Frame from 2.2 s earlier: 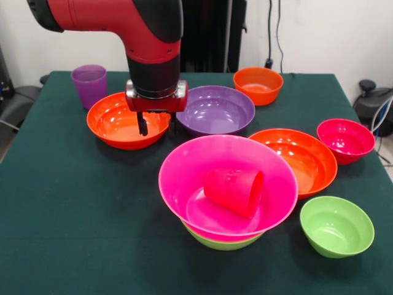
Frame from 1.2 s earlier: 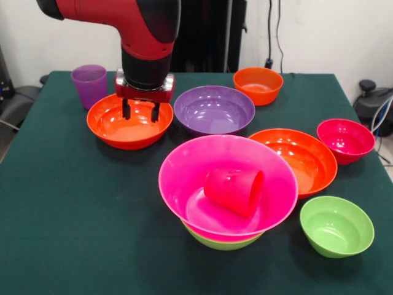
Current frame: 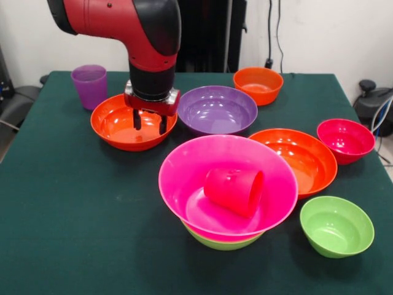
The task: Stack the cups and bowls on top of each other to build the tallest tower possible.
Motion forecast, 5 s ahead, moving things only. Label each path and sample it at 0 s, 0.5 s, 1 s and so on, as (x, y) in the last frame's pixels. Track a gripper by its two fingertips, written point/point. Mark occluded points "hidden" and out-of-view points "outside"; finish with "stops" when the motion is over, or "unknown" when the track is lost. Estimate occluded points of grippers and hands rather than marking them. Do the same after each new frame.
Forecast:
orange shallow bowl: (134, 122) (138, 125) (139, 125) (139, 125) (139, 125) (139, 125) (139, 125) (139, 125) (140, 126) (141, 126) (144, 124)
purple shallow bowl: (217, 112) (221, 112) (222, 112) (222, 112) (222, 112) (222, 112) (222, 112) (222, 112) (224, 111) stops
robot gripper: (138, 129)/(162, 133) (143, 130)/(169, 134) (150, 122)/(175, 127) (152, 118)/(178, 124) (152, 117)/(178, 124) (157, 120)/(183, 126) (167, 127)/(192, 133) (170, 132)/(195, 137) (172, 136)/(193, 139) (173, 135)/(190, 138) (176, 129)/(190, 131)

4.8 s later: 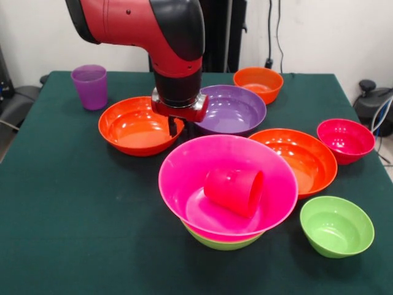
orange shallow bowl: (141, 126) (148, 122) (151, 115) (147, 111) (138, 111) (131, 116) (129, 133) (141, 141) (156, 139) (161, 136) (166, 141)
robot gripper: (173, 135)/(189, 138) (180, 119)/(192, 122) (185, 107)/(194, 109) (183, 103)/(193, 106) (176, 103)/(187, 108) (171, 108)/(183, 112) (170, 126)/(182, 130) (181, 142)/(193, 147) (198, 137)/(211, 142) (204, 136)/(217, 139) (210, 138)/(222, 141)

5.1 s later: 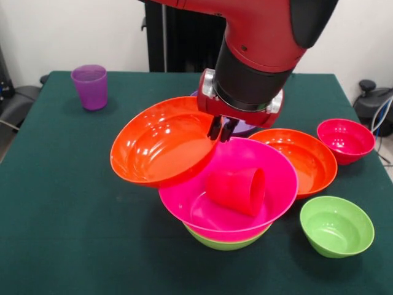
orange shallow bowl: (166, 141) (189, 143) (225, 157) (230, 158) (230, 158) (230, 158) (228, 162) (225, 173) stops
robot gripper: (211, 138)/(223, 141) (235, 147)/(247, 150) (269, 151)/(284, 152) (273, 152)/(288, 153) (272, 152)/(288, 152) (272, 152)/(287, 152) (271, 154)/(289, 156) (263, 150)/(299, 156) (262, 142)/(299, 148) (259, 141)/(296, 148) (273, 157)/(311, 163)

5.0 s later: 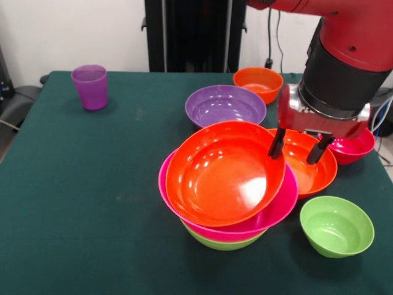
orange shallow bowl: (225, 173) (237, 175) (248, 174) (243, 175) (236, 176) stops
robot gripper: (273, 157)/(311, 163) (285, 169)/(322, 173) (294, 168)/(331, 172) (281, 147)/(318, 152) (235, 63)/(273, 70) (210, 25)/(249, 36) (204, 25)/(243, 35) (158, 44)/(192, 56) (128, 63)/(159, 74) (133, 75)/(162, 85) (157, 78)/(186, 86)

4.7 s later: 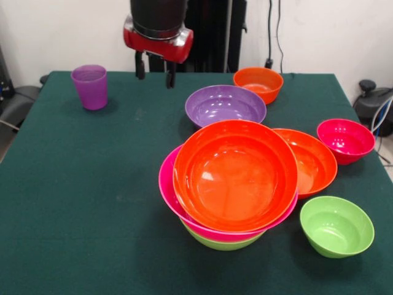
robot gripper: (141, 79)/(170, 87) (166, 78)/(195, 85) (172, 87)/(201, 93) (176, 98)/(204, 103) (188, 96)/(216, 101) (202, 81)/(229, 86) (204, 67)/(230, 72) (198, 65)/(225, 70) (209, 75)/(235, 82) (221, 93)/(246, 100) (228, 108)/(253, 114)

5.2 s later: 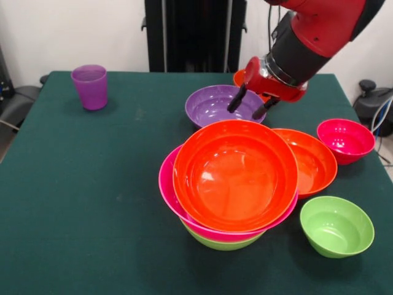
robot gripper: (230, 111)/(255, 118) (233, 98)/(258, 106) (236, 67)/(261, 79) (246, 59)/(272, 71) (282, 88)/(312, 97) (300, 128)/(334, 136) (291, 136)/(322, 142) (290, 131)/(319, 137) (297, 127)/(326, 134) (298, 125)/(327, 132) (291, 124)/(320, 132)

